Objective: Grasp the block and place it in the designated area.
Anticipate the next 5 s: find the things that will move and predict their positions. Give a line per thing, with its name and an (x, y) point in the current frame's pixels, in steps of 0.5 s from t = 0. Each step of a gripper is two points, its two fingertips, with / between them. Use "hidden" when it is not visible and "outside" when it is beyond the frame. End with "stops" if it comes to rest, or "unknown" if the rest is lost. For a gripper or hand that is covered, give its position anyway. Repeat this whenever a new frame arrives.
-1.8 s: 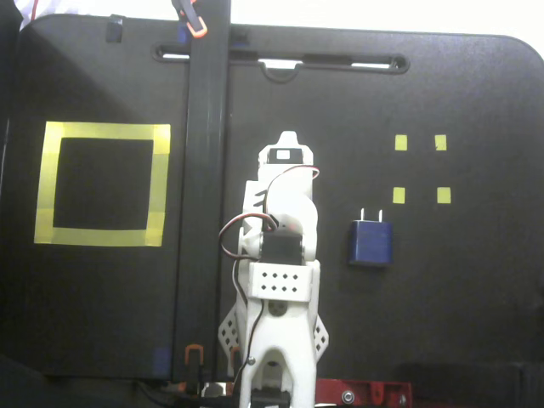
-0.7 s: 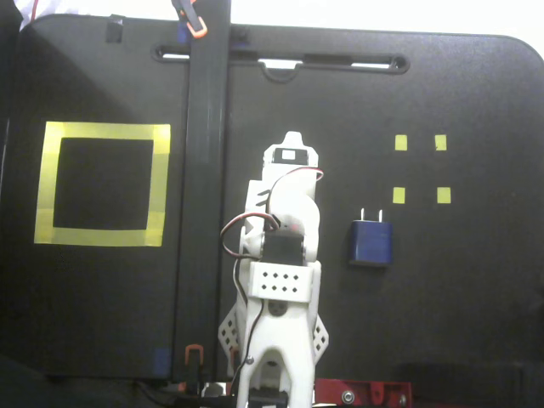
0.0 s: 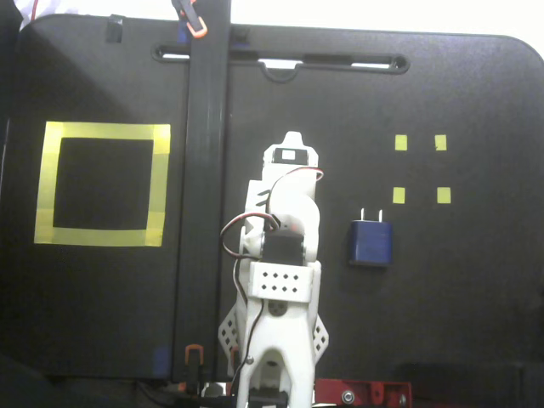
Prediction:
gripper: (293, 136)/(293, 136) (294, 108)/(294, 108) (302, 54)/(302, 54) (309, 49)/(309, 49) (393, 80)/(393, 80) (447, 115)/(447, 115) (454, 112)/(454, 112) (439, 147)/(439, 147) (404, 195)/(404, 195) (390, 219)/(390, 219) (386, 224)/(386, 224)

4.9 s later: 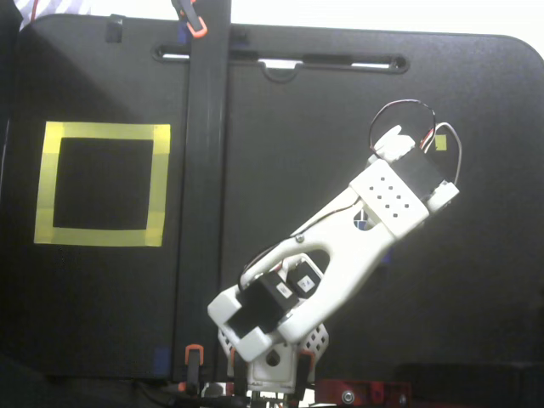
gripper: (387, 223)/(387, 223) (386, 229)/(386, 229) (395, 223)/(395, 223) (388, 224)/(388, 224) (393, 222)/(393, 222) (393, 223)/(341, 219) (400, 220)/(331, 215) (398, 227)/(328, 223) (402, 237)/(333, 231) (402, 244)/(336, 236) (400, 243)/(335, 234)

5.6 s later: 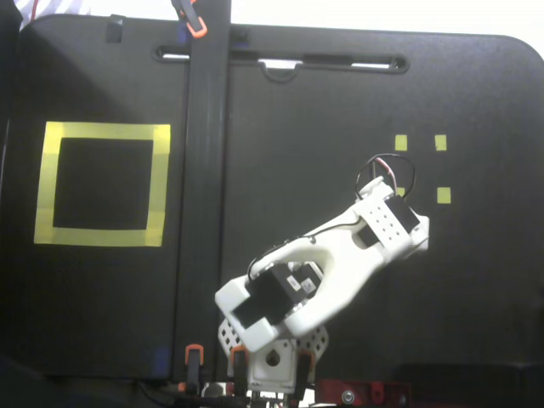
blue charger block: hidden hidden hidden hidden hidden hidden hidden hidden (261, 133) (213, 124) (149, 147)
gripper: (391, 243)/(328, 235) (390, 244)/(346, 239) (389, 246)/(350, 241) (389, 247)/(349, 242) (389, 240)/(348, 235) (403, 218)/(360, 214) (407, 205)/(362, 202) (389, 181)/(345, 177) (322, 141)/(279, 136) (241, 117)/(198, 111) (177, 139)/(133, 134)

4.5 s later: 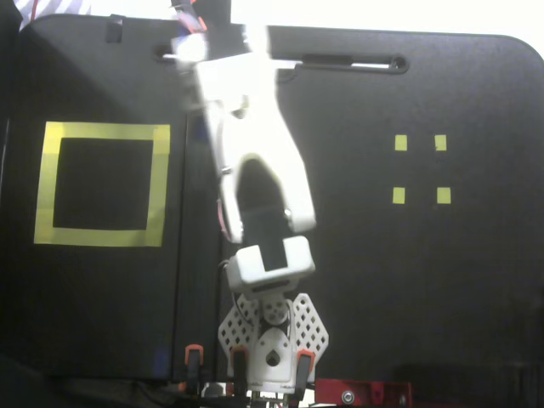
blue charger block: (213, 124) (149, 147) (119, 168) (114, 174) (113, 180) stops
gripper: (241, 117)/(198, 111) (177, 139)/(133, 134) (148, 160)/(103, 156) (140, 164)/(98, 160) (140, 179)/(100, 178) (138, 178)/(98, 176) (136, 175)/(71, 171) (137, 175)/(67, 171) (139, 167)/(66, 163) (144, 157)/(63, 150) (144, 158)/(87, 154)

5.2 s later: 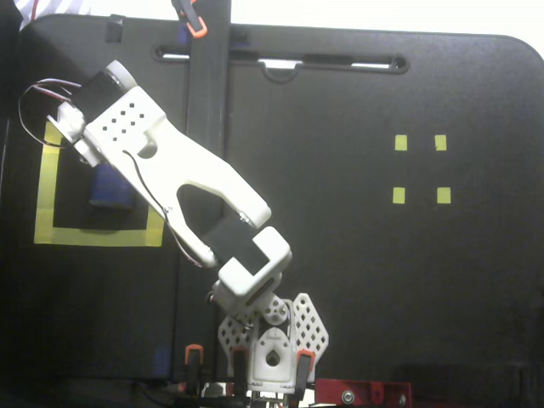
gripper: (144, 158)/(118, 156) (142, 155)/(142, 155) (138, 155)/(138, 155) (157, 130)/(157, 130) (246, 95)/(246, 95) (304, 96)/(304, 96) (311, 69)/(311, 69) (307, 55)/(307, 55) (293, 93)/(293, 93) (286, 128)/(286, 128) (284, 136)/(284, 136)

